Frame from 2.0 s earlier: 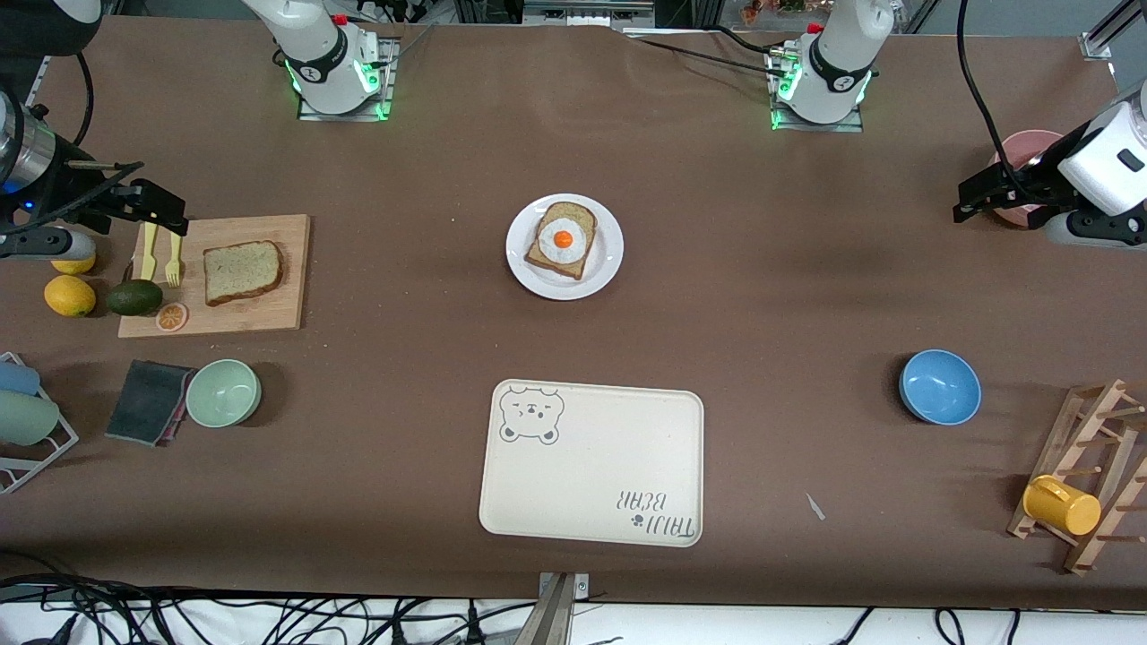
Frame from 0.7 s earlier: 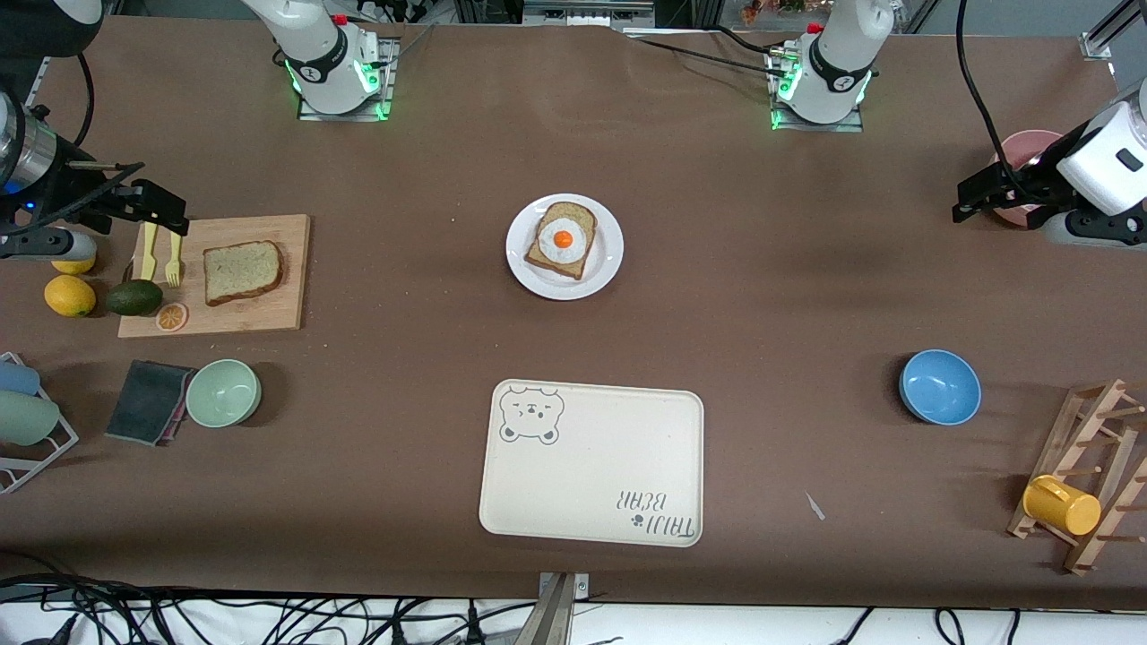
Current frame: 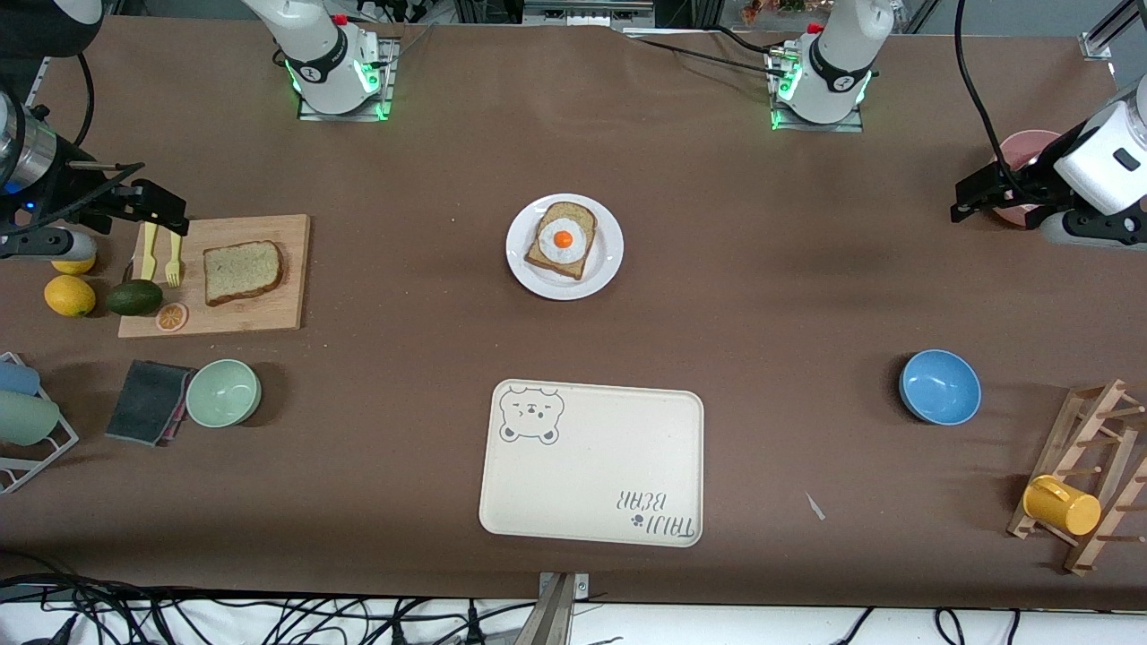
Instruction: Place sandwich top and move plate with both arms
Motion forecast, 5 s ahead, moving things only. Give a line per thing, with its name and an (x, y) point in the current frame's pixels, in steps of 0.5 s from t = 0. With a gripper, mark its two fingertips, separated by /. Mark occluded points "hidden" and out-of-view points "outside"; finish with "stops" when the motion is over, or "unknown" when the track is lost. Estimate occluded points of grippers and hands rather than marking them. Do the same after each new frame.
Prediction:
plain bread slice: (242, 272) (242, 272) (242, 272) (242, 272) (242, 272) (242, 272) hidden hidden hidden hidden (393, 260)
robot's left gripper: (955, 214)/(1023, 221) (948, 213)/(1016, 221) (945, 213)/(1013, 221) (945, 213)/(1013, 221) (944, 213)/(1013, 221) (938, 212)/(1006, 221) stops
robot's right gripper: (112, 227)/(183, 229) (112, 227)/(183, 229) (115, 228)/(185, 229) (182, 266)/(245, 263) (225, 279)/(280, 274) (233, 270)/(284, 261) (247, 269)/(290, 263) (265, 268)/(279, 266) (268, 268)/(272, 267) (263, 256)/(266, 256) (360, 230)/(363, 230)

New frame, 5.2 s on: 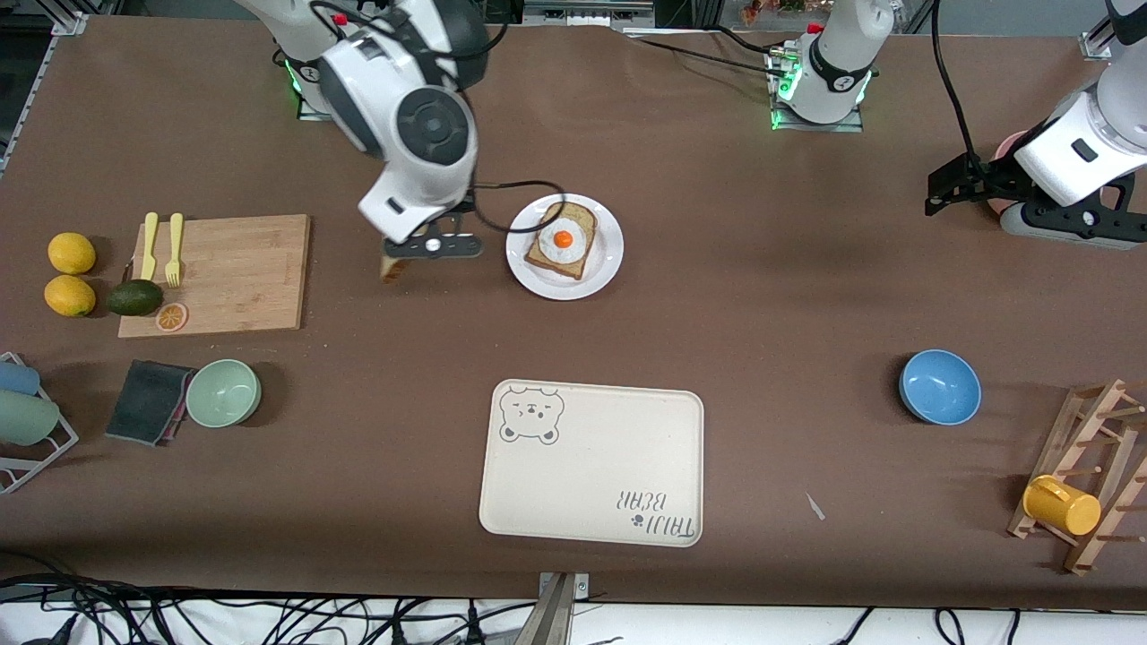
plain bread slice: (393, 260) (485, 257) (512, 260) (538, 259) (562, 258) stops
robot's left gripper: (929, 208)/(998, 218) (929, 207)/(998, 218) (929, 207)/(998, 218) (929, 207)/(998, 218) (929, 207)/(998, 218) (929, 207)/(998, 218) (935, 208)/(1004, 218) (935, 207)/(1005, 217) (933, 217)/(1002, 227) (911, 231)/(975, 241) (886, 247)/(946, 258)
robot's right gripper: (425, 215)/(428, 215) (517, 216)/(519, 216) (545, 223)/(547, 223) (567, 226)/(569, 226) (570, 228)/(600, 224) (539, 237)/(591, 233) (466, 233)/(525, 231) (338, 246)/(403, 248) (223, 232)/(289, 239) (180, 228)/(244, 229) (119, 218)/(184, 222)

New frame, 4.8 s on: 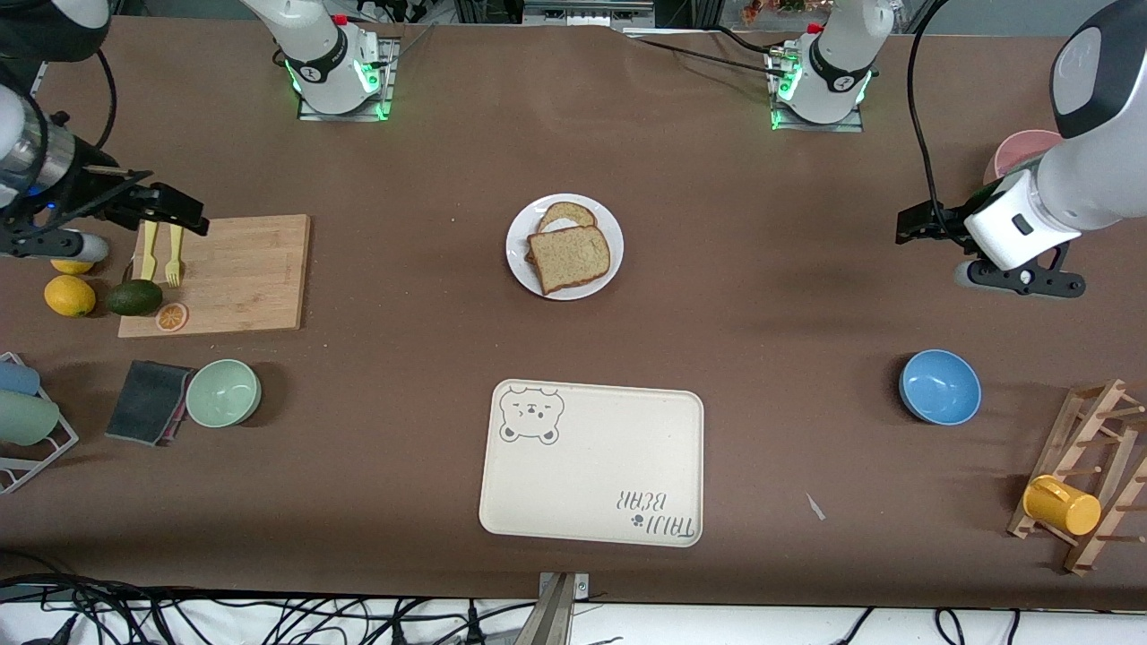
robot's left gripper: (900, 236)/(962, 246) (851, 267)/(908, 278) (775, 280)/(822, 291) (708, 270)/(750, 279) (645, 265)/(683, 270) (604, 253)/(637, 258) (602, 256)/(628, 262) (618, 254)/(632, 258) (615, 244)/(630, 248) (606, 235)/(614, 237) (608, 235)/(613, 236)
robot's right gripper: (137, 223)/(201, 229) (104, 216)/(172, 218) stops

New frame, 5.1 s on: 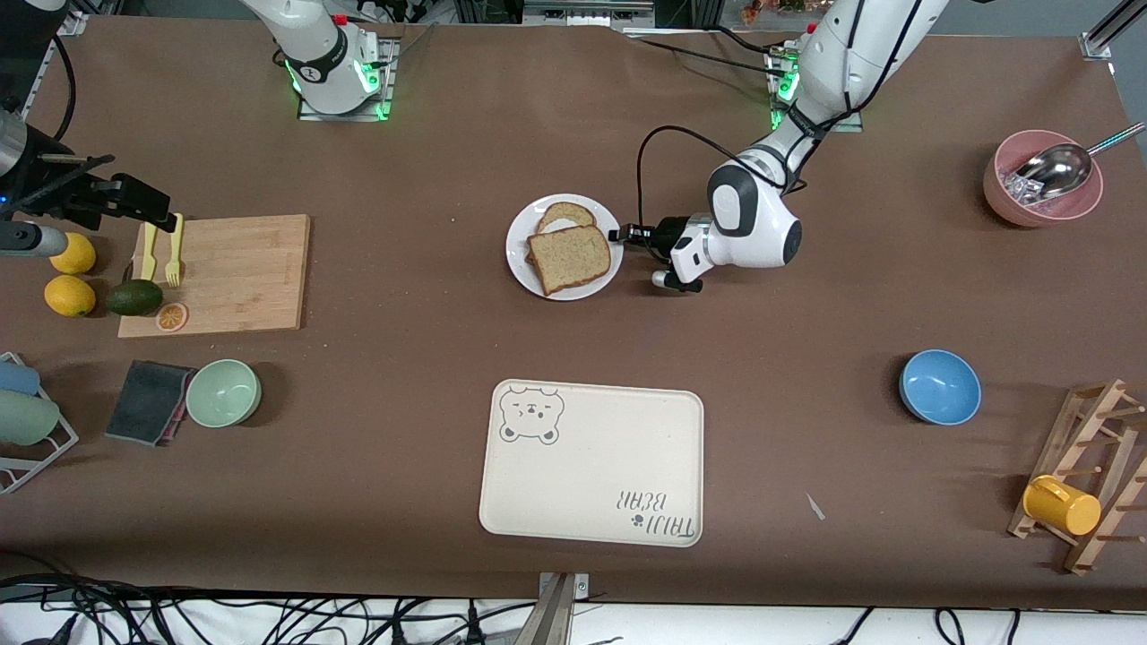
plain bread slice: (570, 258) (570, 260) (570, 262) (574, 279) (582, 310) (594, 369) (604, 425) (617, 458) (623, 473) stops
white round plate: (565, 247) (565, 249) (565, 251) (570, 265) (573, 297) (583, 355) (592, 411) (605, 444) (611, 458) stops
toast with fried egg: (563, 240) (563, 242) (563, 244) (568, 258) (569, 286) (578, 344) (586, 400) (599, 433) (605, 449) stops
robot's left gripper: (609, 235)/(613, 236) (609, 234)/(611, 235) (611, 238)/(613, 239) (618, 252)/(620, 252) (626, 276)/(627, 277) (635, 331)/(635, 331) (639, 385)/(640, 385) (651, 418)/(652, 418) (652, 425)/(657, 425) (658, 426)/(666, 428) (682, 387)/(695, 391)

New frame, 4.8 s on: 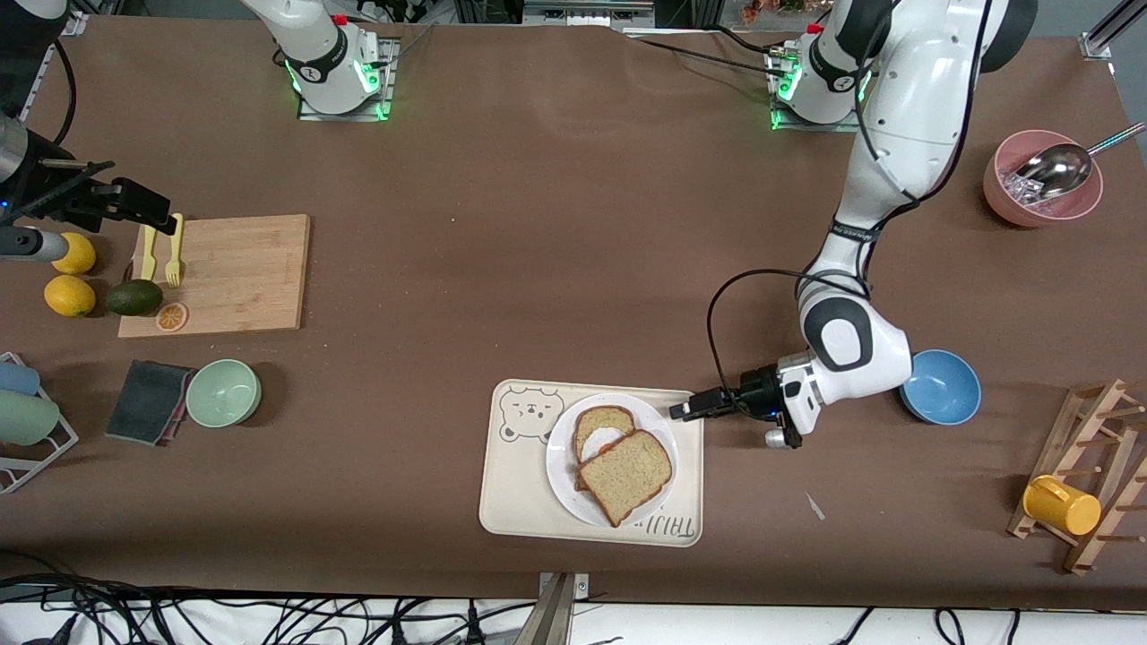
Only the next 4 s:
robot's left gripper: (671, 412)/(682, 415) (703, 352)/(722, 360) (765, 328)/(787, 341) (834, 289)/(873, 319) (941, 252)/(998, 287) (952, 215)/(1016, 244) (922, 213)/(988, 219) (935, 224)/(1006, 226) (924, 228)/(994, 222)

